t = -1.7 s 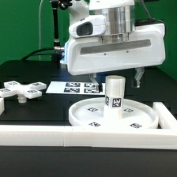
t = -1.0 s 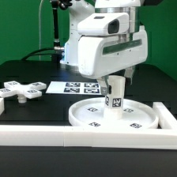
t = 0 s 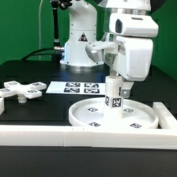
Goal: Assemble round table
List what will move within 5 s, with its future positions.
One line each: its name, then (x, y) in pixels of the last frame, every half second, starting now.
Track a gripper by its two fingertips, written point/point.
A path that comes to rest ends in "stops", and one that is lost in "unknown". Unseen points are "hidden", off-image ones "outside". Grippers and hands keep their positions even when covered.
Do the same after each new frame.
gripper: (124, 96)/(115, 87) (123, 96)/(107, 88) (119, 95)/(109, 90) (114, 95)/(111, 90) (111, 94)/(117, 89) (106, 93)/(119, 90) (106, 91)/(124, 91) (104, 90)/(126, 92) (97, 77)/(126, 78) (84, 72)/(112, 71) (60, 70)/(88, 68)

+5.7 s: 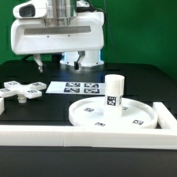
white cross-shaped table base: (22, 90) (22, 90) (22, 90) (22, 90) (22, 90) (22, 90) (22, 90) (22, 90) (23, 90) (21, 91) (28, 82)
gripper: (46, 72)/(74, 70) (22, 73)/(50, 73) (18, 73)/(46, 73) (2, 78)/(29, 78) (4, 80)/(30, 80) (8, 84)/(33, 84) (9, 86)/(34, 86) (9, 88)/(34, 88) (10, 90)/(35, 90) (9, 90)/(33, 90) (10, 92)/(28, 92)

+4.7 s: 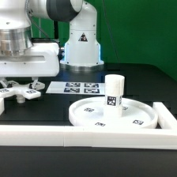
white cross-shaped table base: (20, 91) (33, 76) (54, 67) (82, 62) (110, 56) (115, 55) (118, 61) (116, 64) (115, 67) (115, 72) (114, 74)
gripper: (10, 92)/(29, 91) (16, 86)/(34, 86) (56, 60)/(74, 60) (86, 56)/(105, 57) (100, 55)/(120, 55) (103, 55)/(124, 54) (108, 60)/(130, 59) (104, 63)/(125, 63) (106, 66)/(127, 66) (104, 72)/(125, 71) (103, 74)/(124, 73)

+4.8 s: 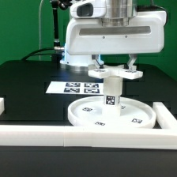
gripper: (103, 74)/(124, 73) (103, 74)/(124, 73) (103, 74)/(124, 73) (102, 73)/(123, 73) (106, 73)/(123, 75) (110, 73)/(123, 76) (114, 73)/(116, 77) (118, 74)/(112, 78) (122, 67)/(118, 72) (122, 64)/(121, 68) (119, 63)/(138, 64)

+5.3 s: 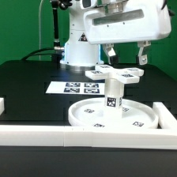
gripper: (116, 64)/(140, 64) (110, 67)/(141, 64) (109, 68)/(138, 64) (110, 69)/(130, 64) (115, 71)/(123, 65) (114, 74)/(122, 67) (112, 80)/(120, 72) (111, 79)/(117, 74) (108, 78)/(120, 74) (105, 77)/(125, 76) (105, 76)/(126, 77)

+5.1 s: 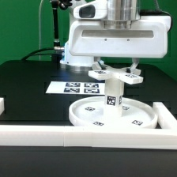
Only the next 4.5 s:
gripper: (105, 76)/(126, 77) (105, 76)/(122, 78) (109, 76)/(122, 78) (114, 76)/(117, 79) (117, 76)/(113, 79) (121, 69)/(116, 73) (120, 66)/(119, 69) (118, 67)/(139, 68) (114, 68)/(141, 67) (113, 68)/(145, 65)

